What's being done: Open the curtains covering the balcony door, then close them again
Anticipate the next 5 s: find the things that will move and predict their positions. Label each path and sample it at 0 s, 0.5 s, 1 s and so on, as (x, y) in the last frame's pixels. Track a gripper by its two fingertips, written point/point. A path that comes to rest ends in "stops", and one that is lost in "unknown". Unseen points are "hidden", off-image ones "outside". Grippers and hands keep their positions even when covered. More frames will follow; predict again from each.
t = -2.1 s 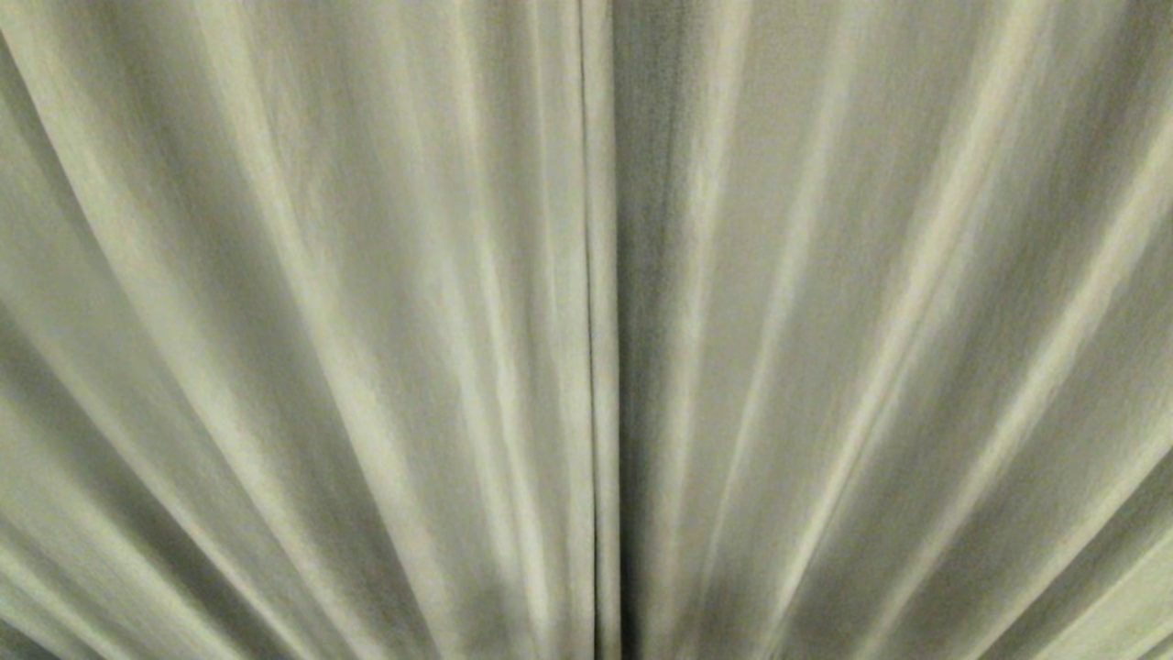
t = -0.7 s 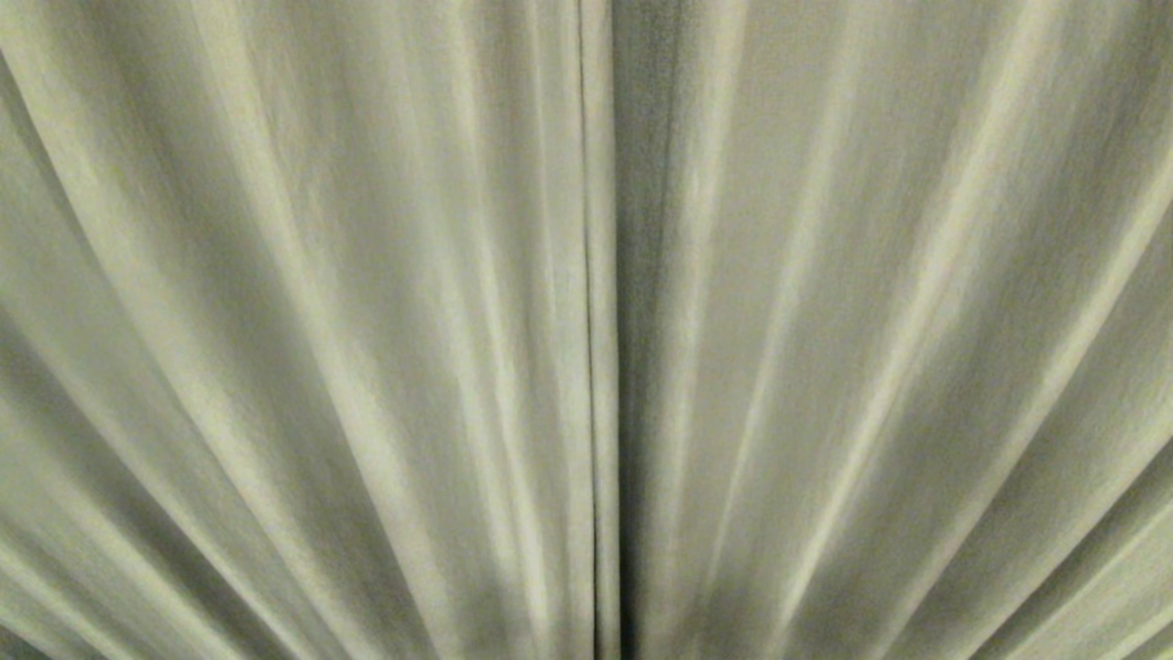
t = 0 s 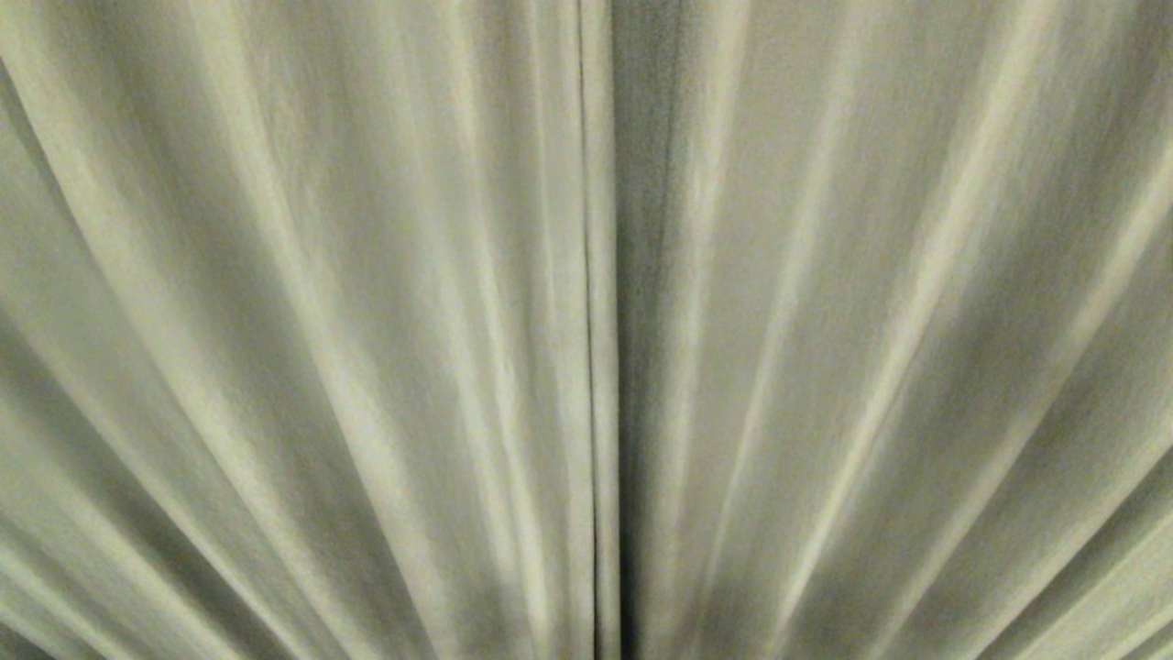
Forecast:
robot's right gripper: outside outside (1128, 267)/outside (1098, 268)/outside (1080, 280)/outside (1086, 301)/outside (1046, 278)/(1162, 262) (980, 241)/(1085, 224) (921, 223)/(1019, 205) (869, 182)/(960, 174) (844, 168)/(928, 166)

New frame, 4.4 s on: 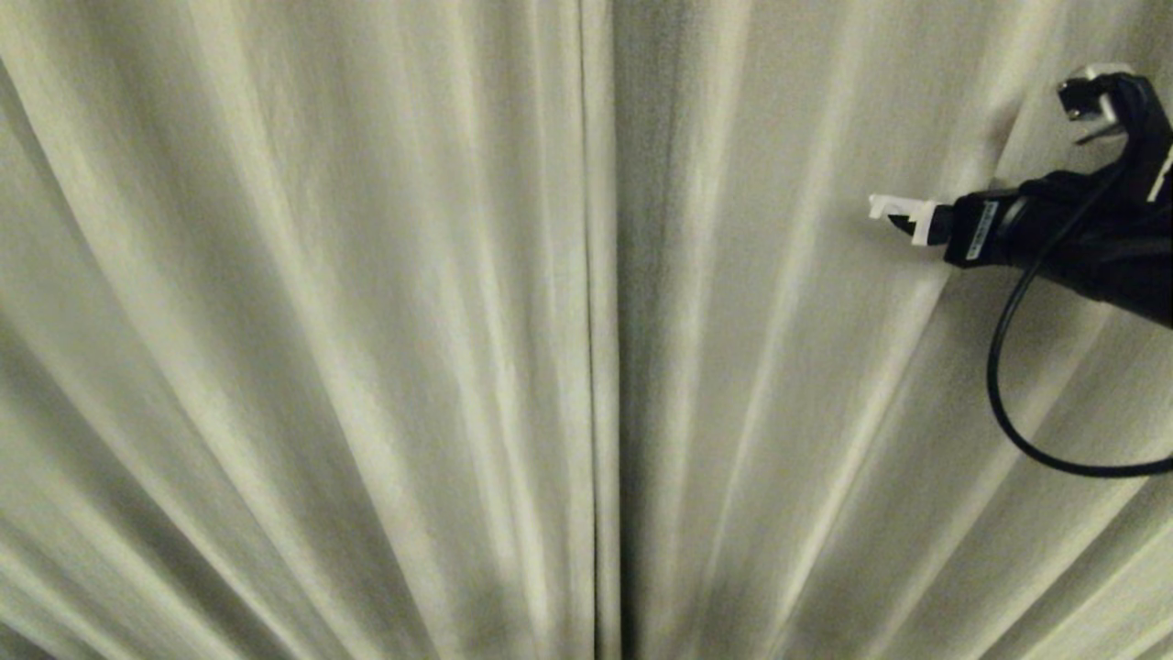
beige curtain panel: (304, 330) (304, 330) (304, 330) (304, 330) (303, 330) (297, 331) (286, 334) (275, 337) (258, 342) (220, 354) (183, 369)
beige curtain panel: (894, 330) (894, 330) (894, 330) (894, 330) (894, 330) (893, 330) (903, 330) (913, 330) (923, 332) (933, 339) (946, 347)
robot's right gripper: (879, 187)/(971, 178) (850, 163)/(935, 161) (856, 173)/(899, 173) (891, 132)/(894, 132) (952, 108)/(955, 108) (1061, 102)/(1065, 102) (1153, 126)/(1157, 126) outside outside outside (1140, 164)/(1143, 165)

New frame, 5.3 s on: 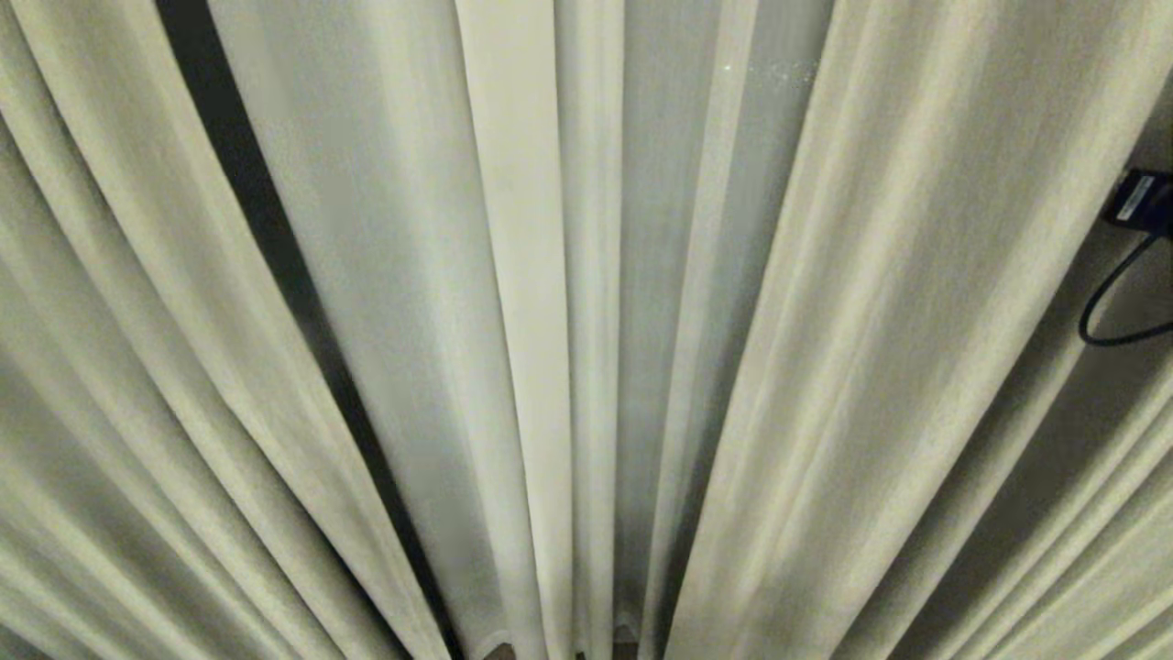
beige curtain panel: (165, 381) (138, 410) (121, 450) (107, 486) (98, 513) (89, 540) (77, 561) (70, 577) (63, 591) (58, 599) (51, 605)
beige curtain panel: (957, 352) (995, 368) (1017, 385) (1041, 410) (1071, 472) (1099, 545) (1122, 576) (1126, 584) (1129, 592) (1126, 601) (1136, 616)
robot's right gripper: (1123, 166)/(1127, 167) (1100, 159)/(1133, 163) (1072, 190)/(1148, 199) (1060, 271)/(1157, 281) (1055, 382)/(1167, 384) (1065, 488)/outside (1149, 538)/outside outside outside outside outside

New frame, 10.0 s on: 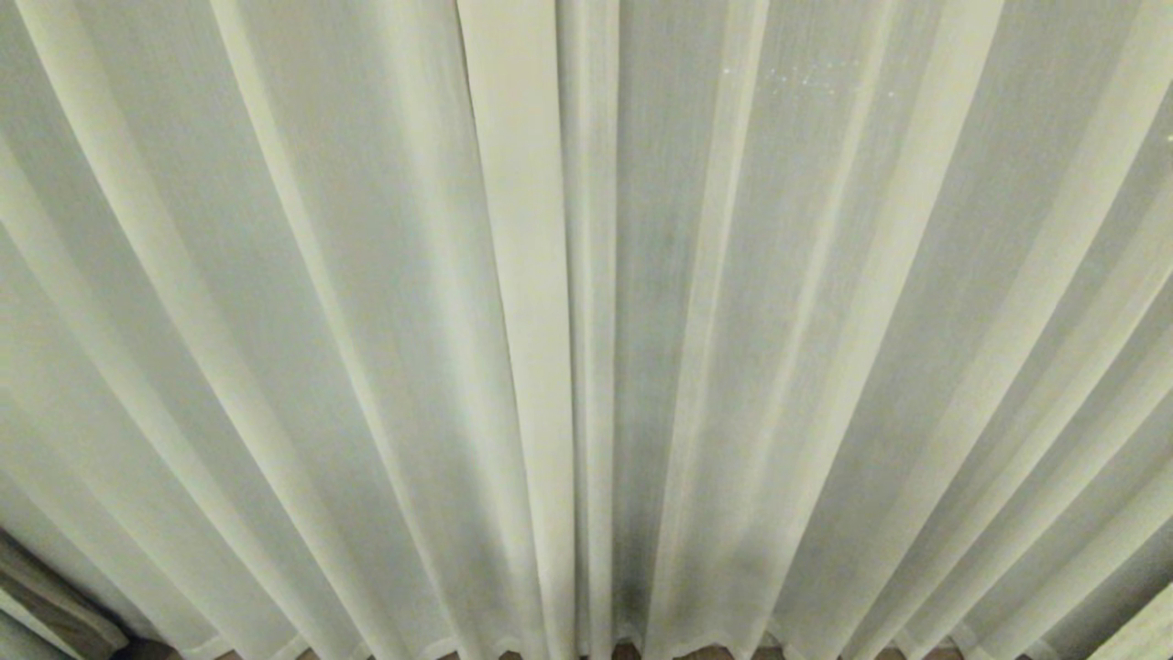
robot's left gripper: outside outside outside outside (81, 493)/(84, 495) (195, 403)/(233, 428) (282, 346)/(347, 379) (357, 269)/(440, 294) (390, 229)/(476, 250) (398, 210)/(483, 230) (405, 166)/(489, 185)

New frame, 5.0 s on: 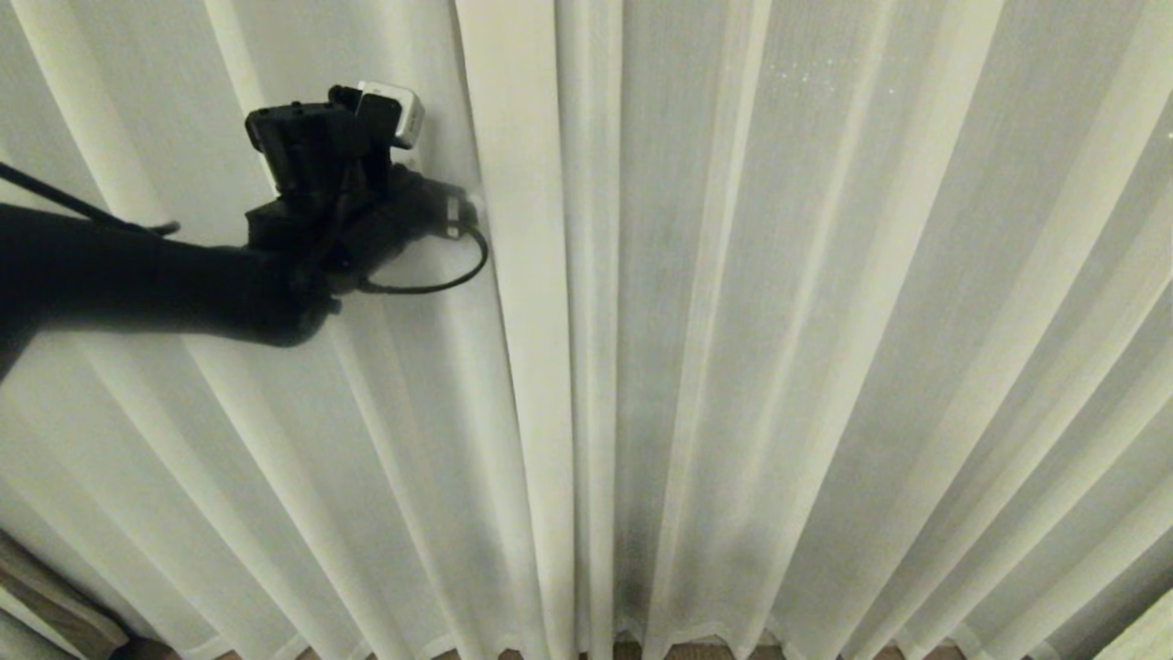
robot's left gripper: (405, 166)/(489, 185) (405, 134)/(489, 154) (417, 141)/(475, 155) (440, 144)/(443, 145) (417, 129)/(420, 130) (399, 104)/(402, 105) (382, 103)/(385, 104) (350, 90)/(353, 90) (328, 96)/(332, 97) (305, 134)/(308, 134) (295, 127)/(299, 127)

